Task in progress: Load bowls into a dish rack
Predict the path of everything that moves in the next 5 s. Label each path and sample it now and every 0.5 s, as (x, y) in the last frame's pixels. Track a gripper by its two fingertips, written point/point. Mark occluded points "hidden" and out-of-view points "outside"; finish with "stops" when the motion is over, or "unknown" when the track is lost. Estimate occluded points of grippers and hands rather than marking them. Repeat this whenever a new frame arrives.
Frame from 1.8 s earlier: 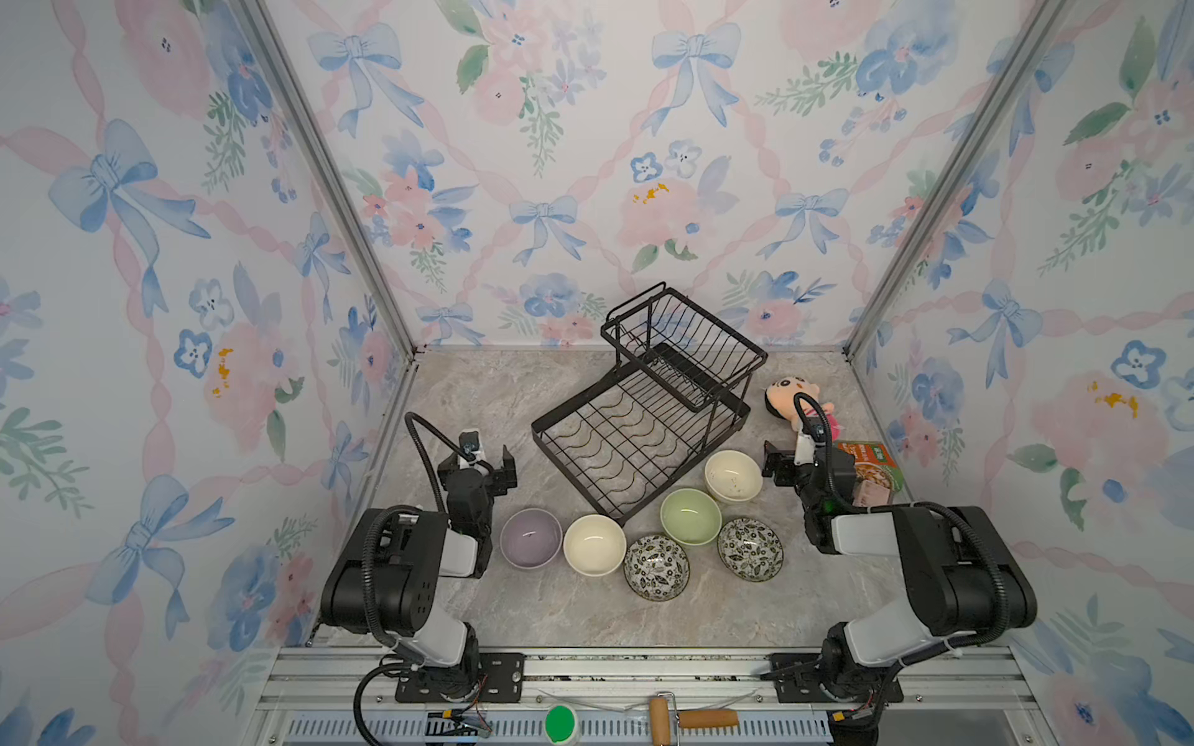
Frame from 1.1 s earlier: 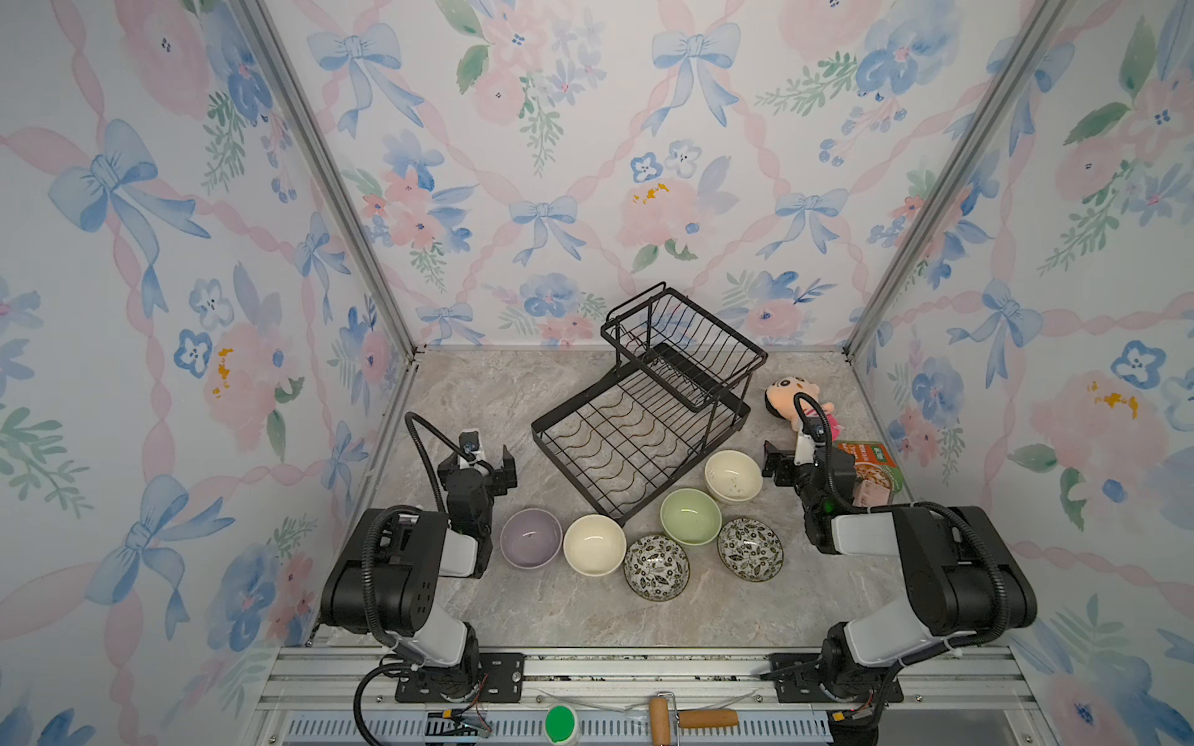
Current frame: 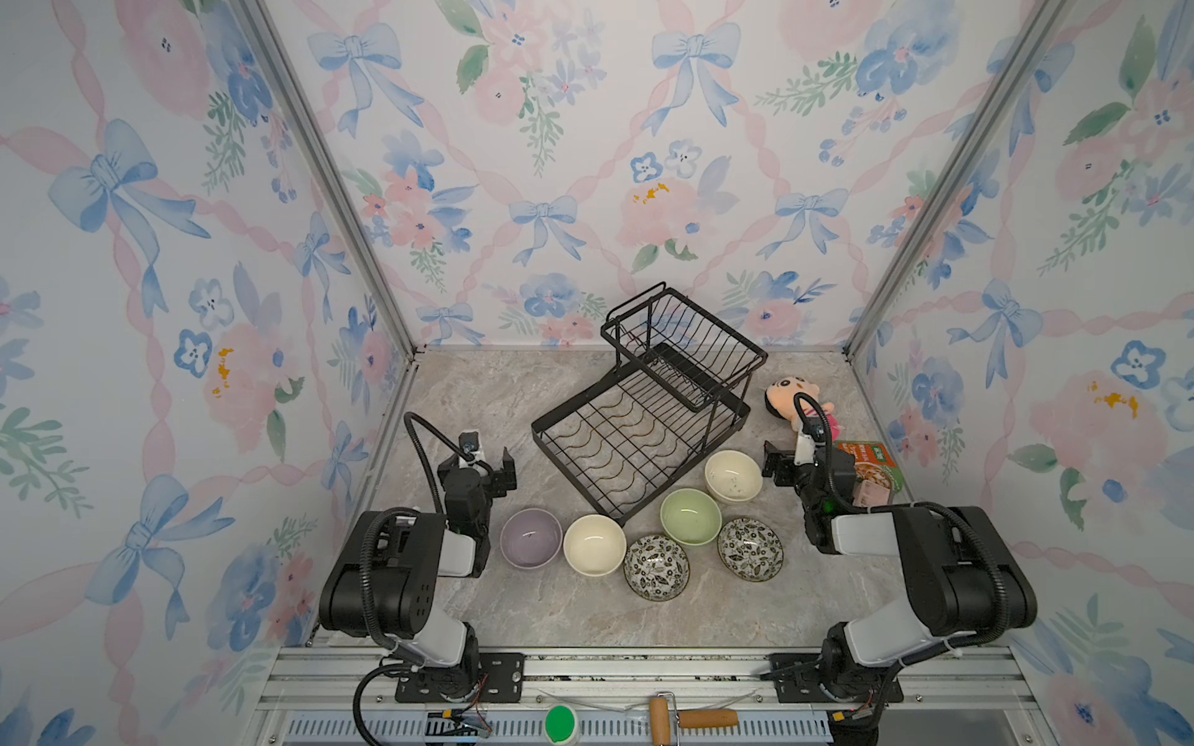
cream bowl: (733, 476) (733, 476) (733, 476) (733, 476) (733, 476) (733, 476) (747, 492) stops
cream bowl: (593, 545) (593, 545) (593, 545) (593, 545) (593, 545) (593, 545) (586, 567) stops
robot's left gripper: (461, 454)/(507, 452) (465, 415)/(510, 399) (546, 460)/(590, 448) (556, 480)/(601, 468) (549, 475)/(594, 463) (531, 468)/(575, 453) (532, 450)/(576, 436) (539, 452)/(582, 440) (545, 455)/(587, 441) (548, 459)/(589, 445) (553, 442)/(594, 429)
robot's right gripper: (765, 443)/(808, 444) (814, 402)/(856, 426) (750, 435)/(777, 462) (727, 425)/(748, 447) (709, 417)/(726, 430) (695, 390)/(722, 405) (716, 444)/(757, 461) (714, 416)/(754, 432) (713, 430)/(745, 445) (732, 413)/(769, 426) (751, 373)/(775, 403)

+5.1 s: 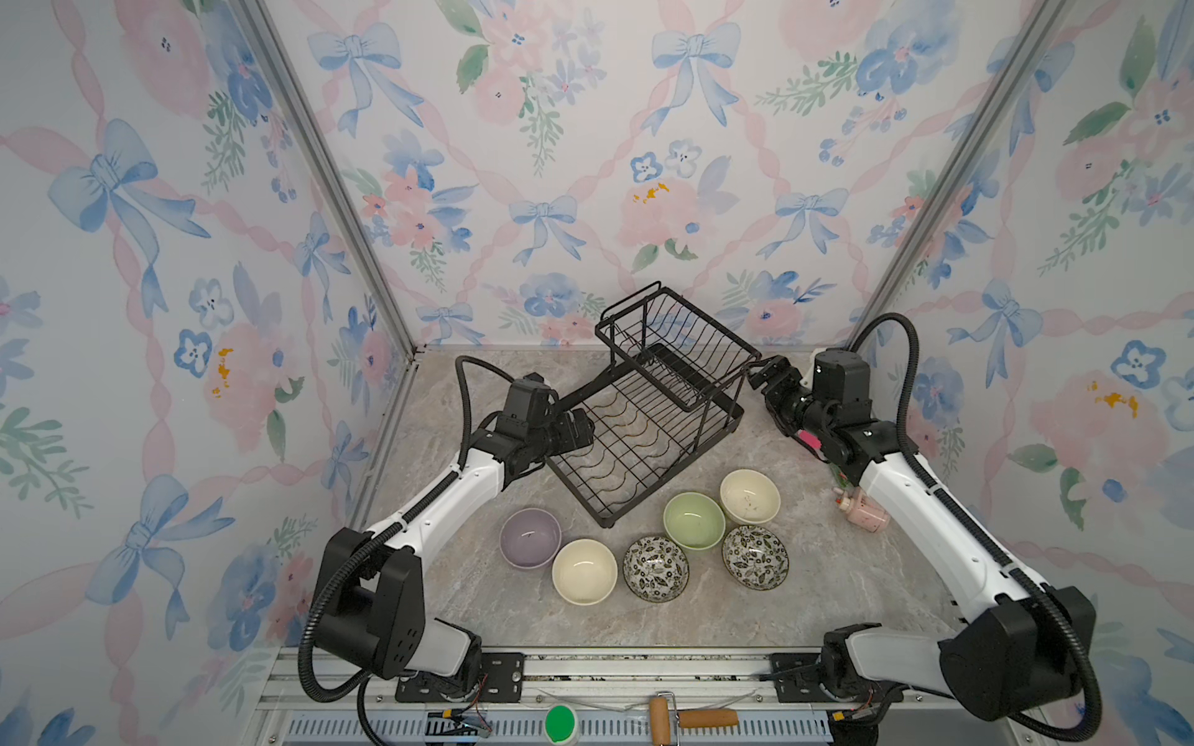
black wire dish rack: (645, 401) (645, 401) (612, 398) (599, 397) (599, 397) (599, 397) (603, 397) (623, 393) stops
robot's left gripper: (553, 440)/(593, 426) (518, 427)/(557, 409) (502, 432)/(540, 412) (505, 437)/(542, 417) (484, 437)/(522, 417) (489, 440)/(526, 419) (492, 443)/(528, 421) (502, 444)/(538, 423) (513, 437)/(549, 418) (547, 429)/(575, 425) (563, 439)/(569, 439)
robot's right gripper: (745, 366)/(765, 399) (707, 354)/(720, 377) (665, 347)/(679, 359) (681, 351)/(721, 368) (624, 468)/(670, 475) (613, 471)/(631, 473) (634, 468)/(644, 469) (681, 446)/(684, 446) (686, 439)/(708, 433) (683, 436)/(730, 434) (694, 463)/(739, 472)

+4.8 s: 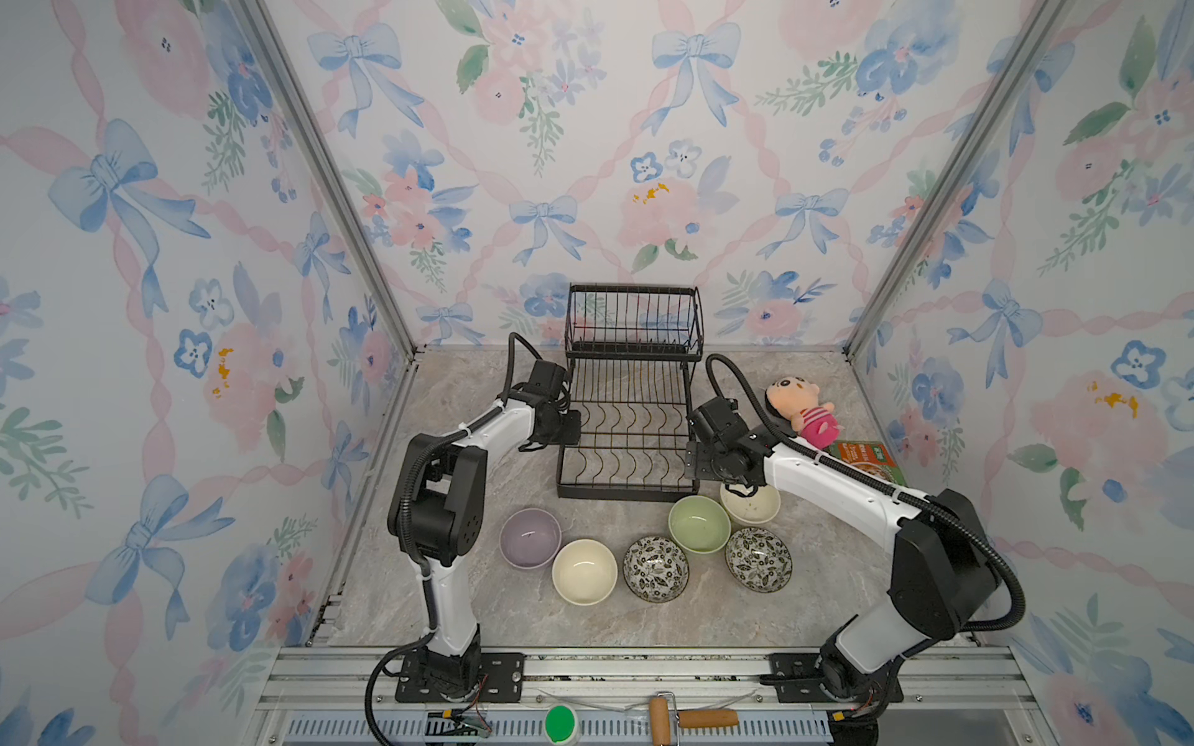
black wire dish rack: (631, 392) (628, 390) (611, 386) (585, 381) (577, 382) (572, 384) (576, 387) stops
robot's left gripper: (562, 435)/(580, 435) (561, 435)/(562, 435) (553, 441)/(555, 441) (551, 451)/(553, 450) (560, 462)/(561, 460) (568, 468)/(569, 465) (585, 465)/(591, 455) (568, 453)/(597, 419) (541, 432)/(586, 419) (517, 418)/(568, 412) (517, 421)/(569, 418)
robot's right gripper: (695, 462)/(741, 467) (700, 468)/(744, 480) (680, 461)/(723, 470) (670, 435)/(710, 450) (663, 424)/(699, 444) (651, 413)/(686, 432) (652, 416)/(688, 430) (669, 416)/(708, 429) (652, 453)/(678, 462) (690, 444)/(691, 444) (676, 410)/(676, 410)

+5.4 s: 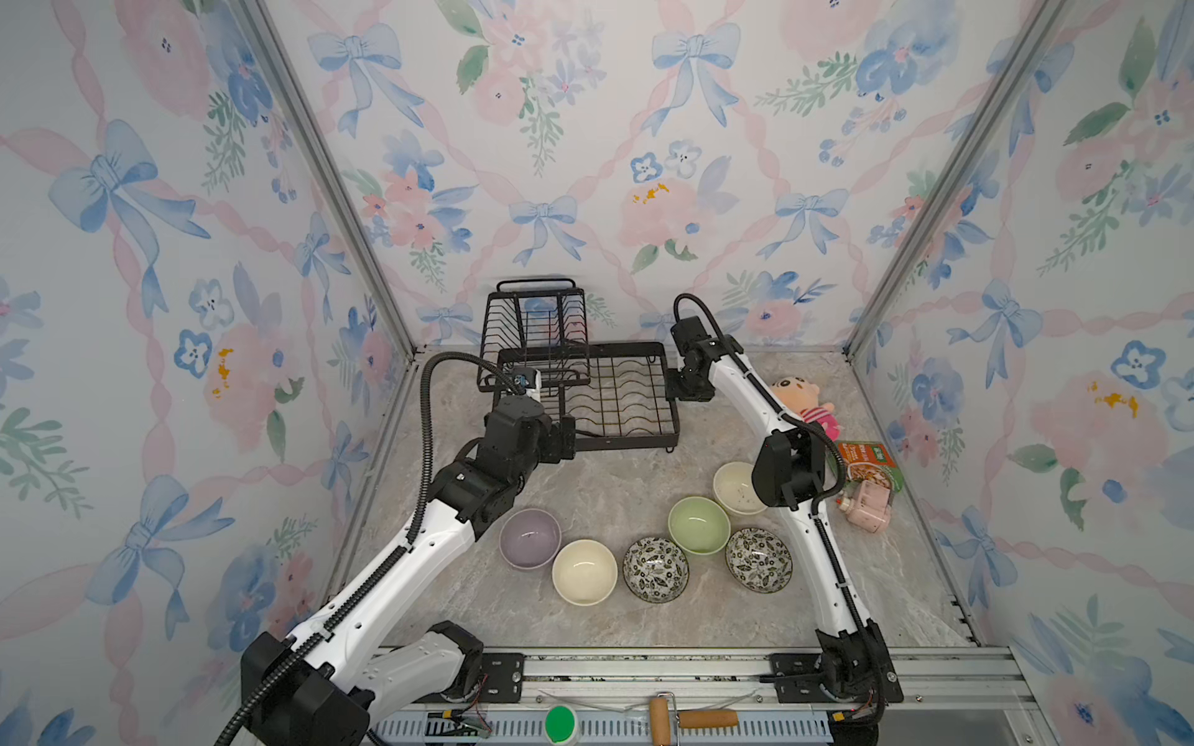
cream bowl: (743, 489) (743, 489) (743, 489) (743, 489) (743, 489) (743, 489) (743, 489) (743, 489) (741, 489) (735, 489) (730, 459)
robot's left gripper: (518, 416)/(571, 419) (546, 408)/(596, 428) (564, 410)/(614, 429) (573, 415)/(623, 434) (577, 418)/(627, 438) (620, 433)/(668, 454) (653, 438)/(703, 450) (654, 447)/(704, 458) (657, 451)/(706, 462) (656, 453)/(706, 463) (657, 425)/(707, 432)
robot's right gripper: (668, 395)/(689, 395) (672, 384)/(713, 389) (671, 420)/(688, 422) (688, 412)/(690, 412) (684, 397)/(724, 400) (765, 430)/(806, 454) (754, 473)/(793, 493) (739, 488)/(771, 503) (748, 508)/(767, 517) (752, 503)/(756, 505) (762, 460)/(767, 462)

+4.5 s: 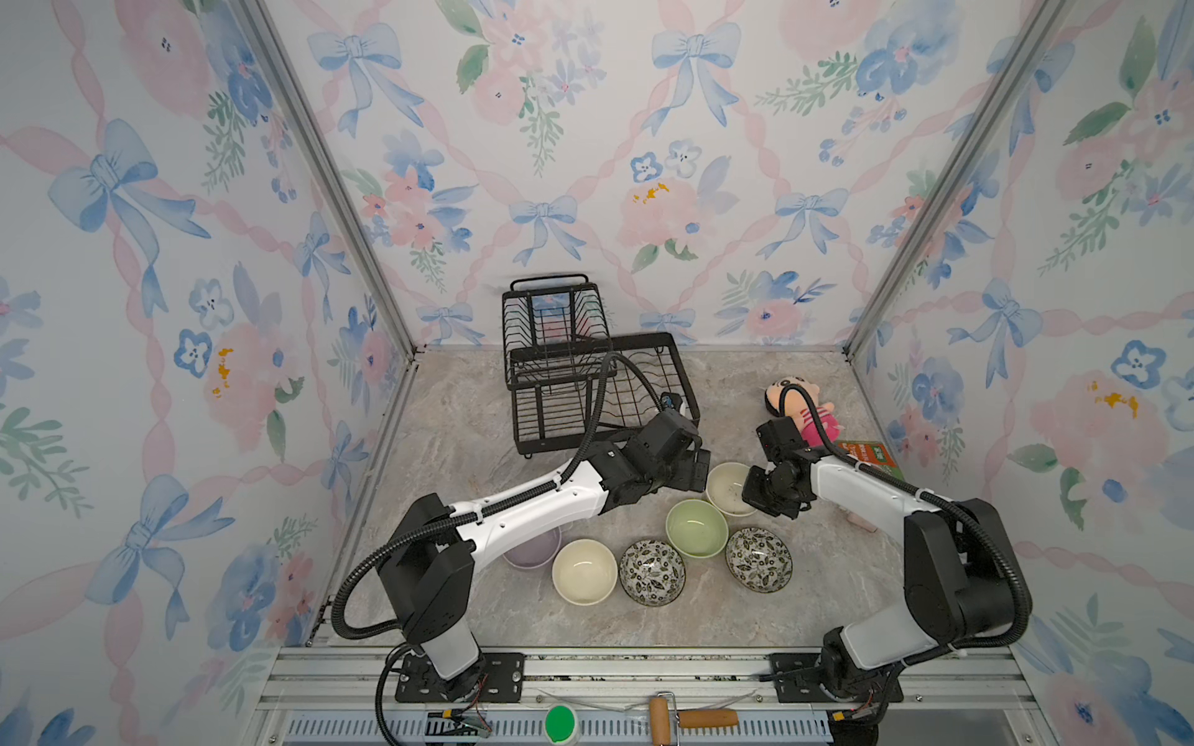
cream bowl: (735, 489) (730, 459) (726, 429) (724, 418) (722, 408) (719, 398) (714, 389) (711, 373) (714, 380) (717, 386) (727, 379)
robot's left gripper: (656, 453)/(706, 463) (657, 425)/(707, 432) (675, 422)/(710, 421) (697, 422)/(701, 421) (694, 422)/(698, 421) (692, 402)/(695, 401) (684, 397)/(687, 396) (683, 376)/(687, 375) (686, 391)/(689, 391) (690, 384)/(694, 384) (682, 382)/(697, 381)
robot's right gripper: (752, 503)/(756, 505) (762, 460)/(767, 462) (741, 438)/(746, 440) (743, 430)/(747, 432) (733, 422)/(744, 429) (728, 401)/(752, 427) (733, 390)/(759, 429) (760, 381)/(773, 428) (743, 347)/(738, 398) (731, 350)/(725, 383) (724, 344)/(723, 348)

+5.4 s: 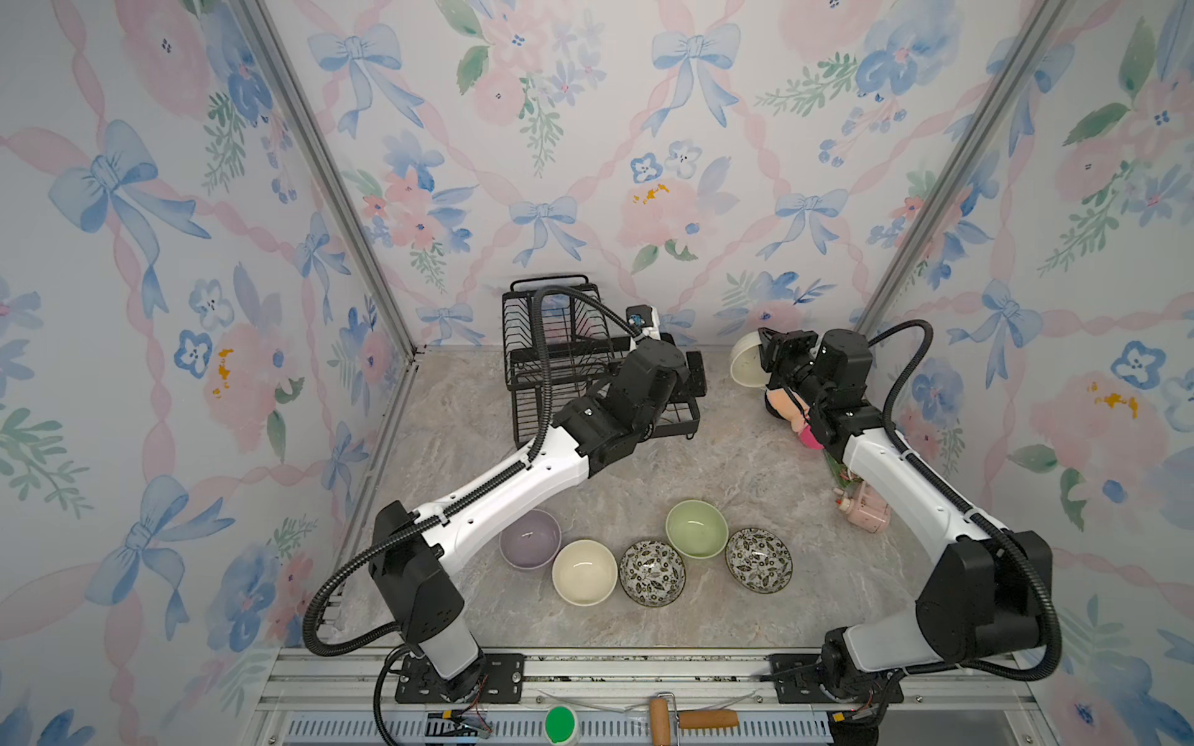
cream bowl: (754, 358) (685, 356) (636, 348) (607, 345) (594, 351) (591, 354) (594, 359) stops
robot's left gripper: (641, 357)/(696, 352) (467, 352)/(511, 323) (483, 401)/(504, 369) (506, 408)/(522, 378) (522, 416)/(538, 386) (524, 434)/(541, 403) stops
robot's right gripper: (758, 329)/(758, 332) (686, 334)/(686, 336) (626, 325)/(626, 327) (610, 325)/(610, 327) (590, 326)/(590, 328) (588, 335)/(588, 337) (584, 345)/(585, 347) (587, 350)/(588, 356) (594, 336)/(600, 357) (622, 342)/(635, 372) (676, 332)/(707, 356)

